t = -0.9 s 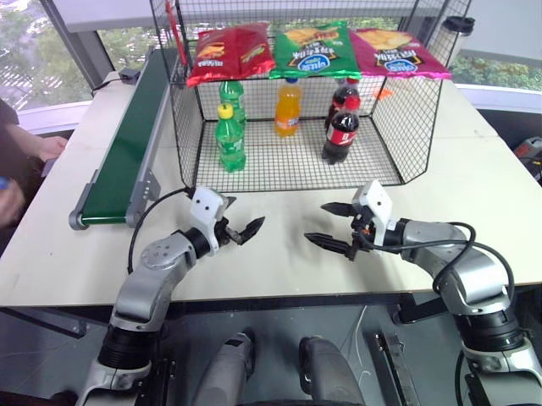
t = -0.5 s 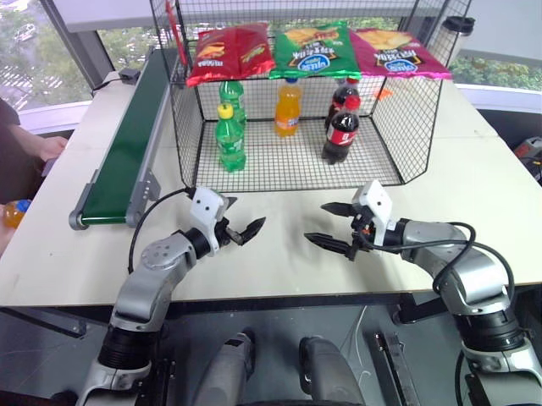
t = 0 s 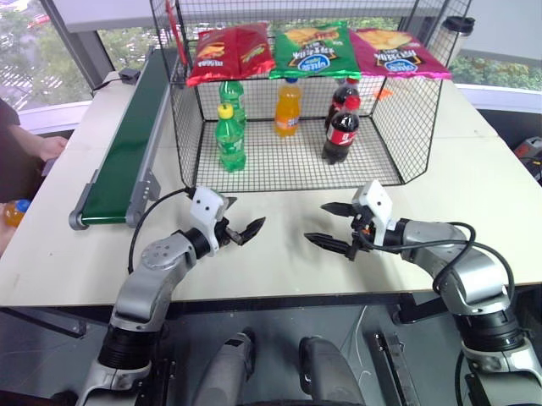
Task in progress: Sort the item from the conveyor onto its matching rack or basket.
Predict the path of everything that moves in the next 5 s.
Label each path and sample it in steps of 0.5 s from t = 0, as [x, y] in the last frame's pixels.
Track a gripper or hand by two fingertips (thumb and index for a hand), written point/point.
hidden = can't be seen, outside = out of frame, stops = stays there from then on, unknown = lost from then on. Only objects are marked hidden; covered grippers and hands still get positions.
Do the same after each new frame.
orange soda bottle with blue cap: [11, 212] [62, 144] [113, 76] [151, 36] [143, 53] [135, 70] [127, 89] [114, 116] [97, 149] [89, 170] [169, 161]
left gripper: [237, 198]/[266, 217] [237, 198]/[266, 217] [237, 198]/[266, 217] [231, 196]/[261, 214] [202, 187]/[235, 203] [173, 178]/[209, 192] [100, 176]/[142, 181] [71, 182]/[116, 181] [77, 179]/[120, 179] [83, 180]/[131, 178] [170, 171]/[208, 180]
right gripper: [320, 206]/[304, 234] [320, 206]/[304, 234] [320, 205]/[303, 233] [319, 203]/[302, 232] [311, 199]/[296, 231] [304, 195]/[290, 229] [290, 192]/[278, 230] [286, 191]/[274, 229] [287, 191]/[274, 229] [289, 192]/[276, 229] [290, 187]/[276, 224]
human hand on the left: [3, 204]/[14, 226] [55, 126]/[67, 145] [107, 49]/[119, 64] [141, 15]/[153, 25] [104, 75]/[114, 80] [66, 136]/[75, 135] [51, 157]/[60, 154] [51, 158]/[59, 154] [51, 158]/[59, 155] outside [47, 167]/[55, 160]

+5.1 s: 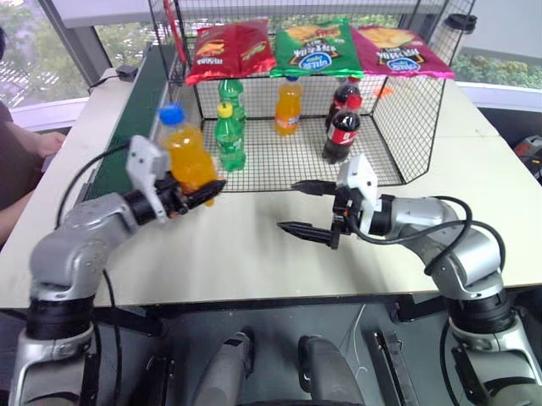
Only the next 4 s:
orange soda bottle with blue cap: [189, 158] [274, 197] [285, 201] [286, 200] [290, 189] [284, 148] [289, 143] stops
left gripper: [191, 168]/[227, 181] [276, 201]/[293, 230] [282, 204]/[304, 234] [283, 204]/[306, 233] [270, 192]/[286, 223] [216, 176]/[247, 194] [215, 178]/[249, 192] [216, 178]/[251, 192] [220, 180]/[253, 195]
right gripper: [290, 186]/[276, 223] [294, 184]/[279, 220] [290, 175]/[274, 211] [289, 180]/[271, 207] [294, 167]/[275, 190] [293, 129]/[268, 145] [299, 126]/[275, 138] [302, 118]/[269, 129] [322, 148]/[294, 167]

